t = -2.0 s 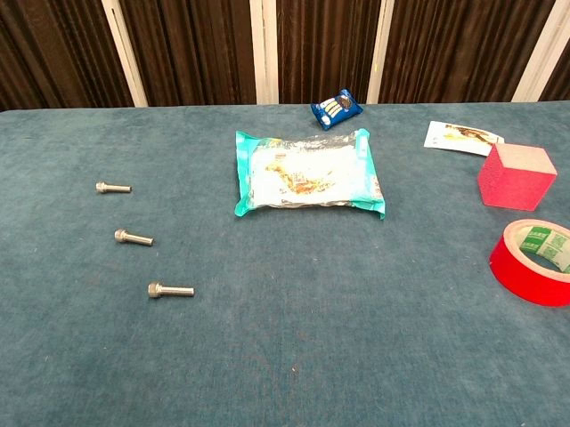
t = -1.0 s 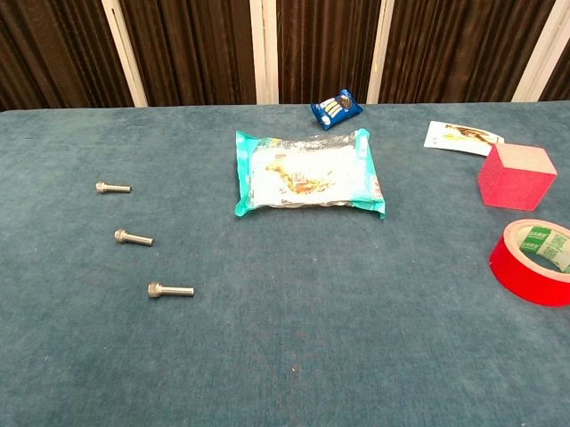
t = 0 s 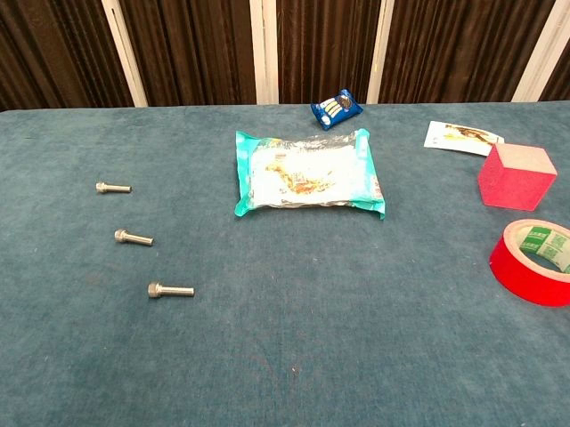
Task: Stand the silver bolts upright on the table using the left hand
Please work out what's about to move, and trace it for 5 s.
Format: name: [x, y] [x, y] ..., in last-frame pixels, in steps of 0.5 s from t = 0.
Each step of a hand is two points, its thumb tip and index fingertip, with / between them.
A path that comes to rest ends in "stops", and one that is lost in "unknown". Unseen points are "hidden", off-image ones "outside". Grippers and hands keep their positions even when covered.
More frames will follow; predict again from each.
left robot hand: outside [23, 165]/[43, 142] [80, 187]/[94, 162] [109, 190]/[119, 170] [125, 197]/[134, 181] [118, 197]/[126, 184] [118, 199]/[125, 187] [119, 201]/[124, 190] [122, 201]/[126, 191] stops

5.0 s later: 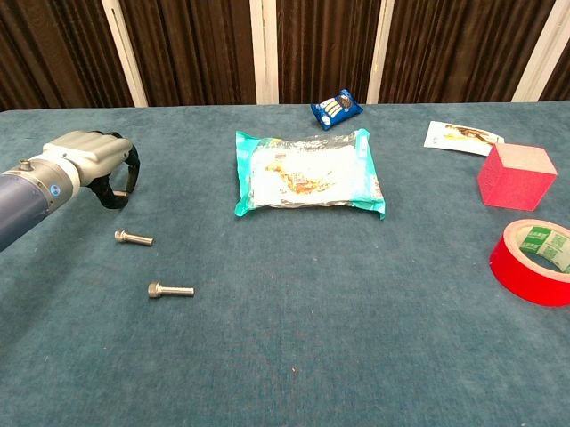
silver bolt: [112, 192] [118, 189] [132, 181] [141, 178] [132, 178] [131, 182] stops
left robot hand: [126, 199]/[129, 192] [129, 195]/[131, 188] [138, 179]/[139, 171] [138, 170]/[138, 163] [129, 168]/[129, 162] [130, 169]/[130, 163] [132, 170]/[135, 162] [145, 158]/[152, 142] [147, 188]/[159, 168] [141, 230]/[157, 210] [141, 248]/[155, 230]

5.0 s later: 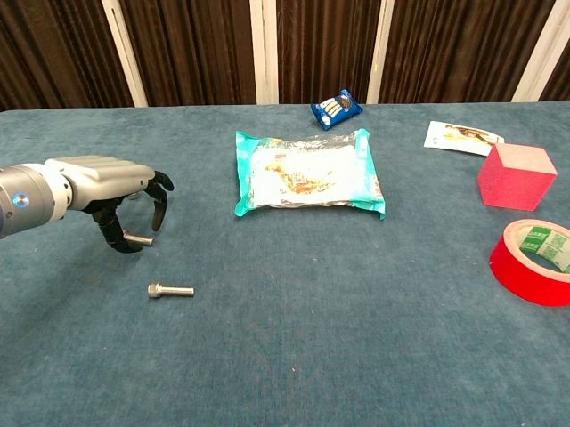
silver bolt: [133, 238] [133, 238] [133, 238] [133, 238] [143, 232] [171, 222] [185, 213] [199, 209] [194, 212] [193, 216] [192, 217]
left robot hand: [141, 248]/[155, 230] [145, 250]/[155, 236] [146, 249]/[151, 239] [147, 249]/[151, 240] [153, 238]/[158, 231] [175, 221]/[178, 213] [188, 208]/[191, 200] [194, 202]/[197, 194] [192, 203]/[196, 196] [190, 207]/[196, 200] [195, 199]/[209, 183]

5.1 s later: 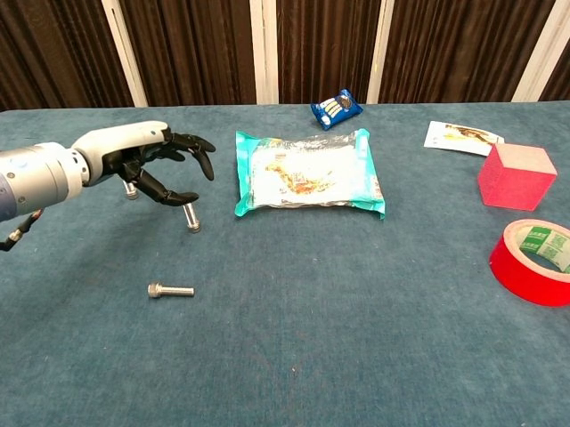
left robot hand: [197, 197]/[212, 179] [208, 204]/[224, 183] [183, 233]/[200, 211] [179, 256]/[198, 233] [186, 278]/[205, 253] [183, 291]/[199, 267] [183, 287]/[199, 263] [182, 291]/[197, 268] [182, 296]/[196, 274] [183, 300]/[195, 280] [184, 299]/[192, 283]

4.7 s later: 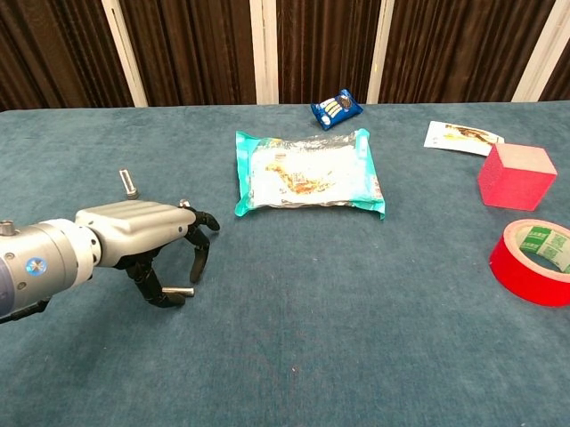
silver bolt: [170, 290] [171, 289] [171, 288] [173, 287] [175, 283] [183, 275] [192, 267] [198, 248] [172, 217] [127, 228] [110, 247]
left robot hand: [183, 300]/[193, 282] [184, 298]/[191, 283] [184, 297]/[188, 284] [183, 297]/[187, 285] [186, 292]/[190, 283] [193, 282]/[195, 273] [201, 273]/[203, 264] [206, 254]/[207, 244] [178, 220]/[177, 207] [132, 227]/[128, 214] [113, 246]/[109, 234]

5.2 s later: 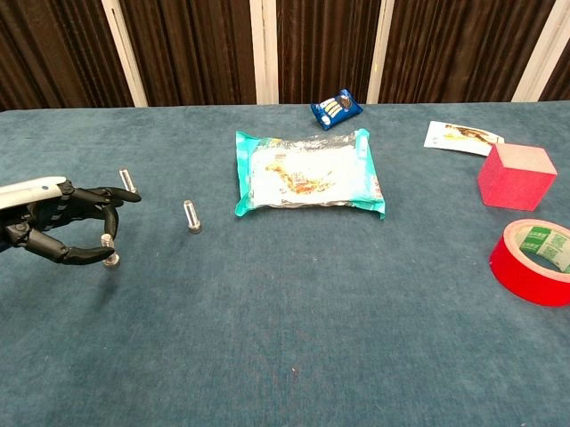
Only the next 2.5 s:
silver bolt: [110, 252] [107, 261] [103, 271] [107, 273] stops
left robot hand: [113, 252]/[109, 239] [110, 261]/[106, 249] [107, 270]/[103, 258] [101, 268]/[102, 256] [101, 247]/[108, 231] [98, 180]/[113, 154]

